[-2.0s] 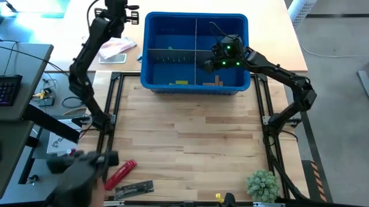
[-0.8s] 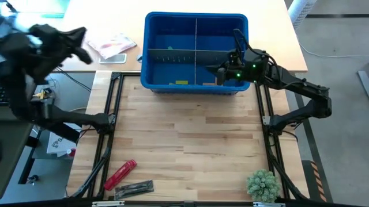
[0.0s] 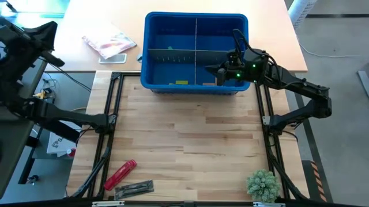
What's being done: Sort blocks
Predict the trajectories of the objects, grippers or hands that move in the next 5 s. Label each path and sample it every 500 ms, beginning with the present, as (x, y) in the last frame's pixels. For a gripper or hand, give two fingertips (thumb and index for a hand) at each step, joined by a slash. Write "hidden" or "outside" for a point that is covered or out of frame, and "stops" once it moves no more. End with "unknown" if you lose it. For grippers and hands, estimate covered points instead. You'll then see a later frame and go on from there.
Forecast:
robot's left gripper: (58, 22)/(58, 22) (59, 22)/(59, 22) (59, 21)/(59, 21) (26, 10)/(26, 10) (41, 12)/(41, 12) (53, 27)/(53, 27) (56, 43)/(56, 43) (62, 58)/(62, 58) (71, 49)/(71, 49) (78, 43)/(78, 43) (94, 58)/(94, 58)

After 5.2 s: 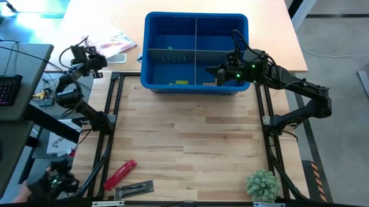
translucent purple zipper pouch of blocks: (109, 41) (109, 41) (109, 41) (109, 41) (109, 41) (109, 42) (111, 47) (108, 55) (108, 73) (114, 77) (115, 83)
human hand on the left: (40, 189)/(48, 170) (53, 179)/(60, 162) (58, 174)/(63, 157) (60, 171)/(63, 155) (56, 171)/(60, 156) (46, 176)/(48, 163) (31, 187)/(31, 175) outside outside outside outside
robot's left gripper: (100, 58)/(101, 61) (108, 54)/(109, 60) (106, 50)/(107, 56) (107, 52)/(108, 57) (109, 56)/(109, 56) (102, 51)/(102, 51) (103, 43)/(103, 43) (91, 38)/(91, 38) (89, 50)/(89, 50) (95, 57)/(95, 57) (100, 61)/(100, 61)

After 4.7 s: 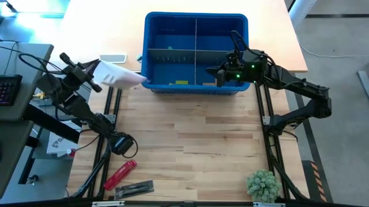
translucent purple zipper pouch of blocks: (116, 75) (114, 86) (113, 84) (115, 85) (120, 90) (130, 99) (129, 100) (132, 116) (139, 123) (148, 119) (157, 116)
robot's left gripper: (99, 60)/(99, 60) (101, 61)/(101, 61) (101, 60)/(101, 60) (102, 60)/(102, 60) (109, 67)/(109, 67) (114, 74)/(114, 74) (118, 85)/(118, 85) (121, 97)/(121, 97) (125, 107)/(124, 112) (131, 102)/(129, 109) (127, 102)/(125, 110)

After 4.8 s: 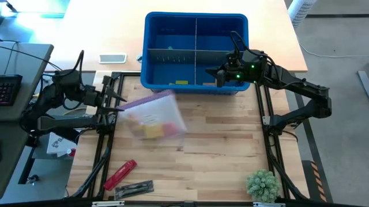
translucent purple zipper pouch of blocks: (153, 117) (163, 116) (167, 116) stops
robot's left gripper: (127, 102)/(125, 110) (127, 102)/(125, 110) (127, 102)/(125, 110) (131, 104)/(128, 111) (142, 95)/(140, 101) (160, 93)/(160, 96) (160, 94)/(160, 98) (155, 120)/(155, 124) (159, 138)/(159, 140) (166, 139)/(166, 140) (176, 149)/(177, 152)
robot's right gripper: (205, 71)/(205, 71) (205, 71)/(205, 71) (205, 71)/(205, 71) (205, 71)/(205, 71) (205, 71)/(205, 70) (205, 70)/(205, 70) (201, 71)/(201, 71) (187, 123)/(188, 122) (184, 154)/(185, 152) (191, 148)/(192, 143) (192, 137)/(193, 133)

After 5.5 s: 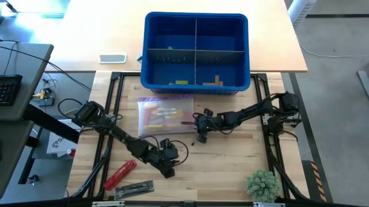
translucent purple zipper pouch of blocks: (167, 116) (169, 116) (171, 117) (173, 118) (173, 118) (173, 118) (173, 118) (174, 119) (174, 119) (175, 120) (178, 122)
robot's left gripper: (179, 157)/(180, 161) (182, 150)/(183, 154) (186, 144)/(187, 147) (196, 146)/(197, 150) (194, 150)/(195, 153) (195, 150)/(196, 154) (197, 151)/(198, 155) (185, 161)/(185, 165) (185, 156)/(185, 160) (185, 151)/(185, 155) (178, 147)/(179, 151)
robot's right gripper: (194, 128)/(195, 125) (198, 138)/(198, 134) (191, 134)/(192, 130) (197, 140)/(198, 136) (197, 140)/(198, 136) (197, 140)/(197, 136) (196, 140)/(197, 136) (197, 140)/(197, 136) (197, 142)/(197, 138) (199, 145)/(198, 141) (202, 149)/(201, 145)

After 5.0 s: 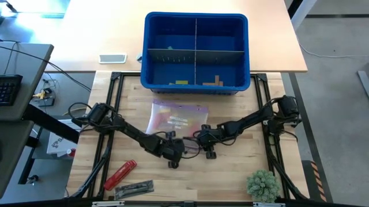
translucent purple zipper pouch of blocks: (178, 122) (178, 122) (177, 123) (176, 123) (176, 123) (176, 123) (180, 125) (188, 128) (193, 130) (189, 131) (187, 131)
robot's left gripper: (178, 147)/(179, 151) (193, 147)/(194, 149) (188, 151)/(188, 152) (188, 151)/(188, 153) (193, 157)/(193, 159) (182, 158)/(182, 160) (178, 147)/(179, 149) (168, 143)/(169, 145) (140, 135)/(140, 136) (145, 141)/(146, 143) (160, 146)/(160, 150)
robot's right gripper: (202, 149)/(201, 145) (201, 149)/(200, 145) (201, 147)/(200, 143) (200, 147)/(200, 143) (200, 147)/(200, 143) (200, 147)/(200, 143) (203, 151)/(202, 147) (208, 155)/(206, 152) (217, 161)/(215, 157) (216, 162)/(214, 158) (209, 165)/(206, 161)

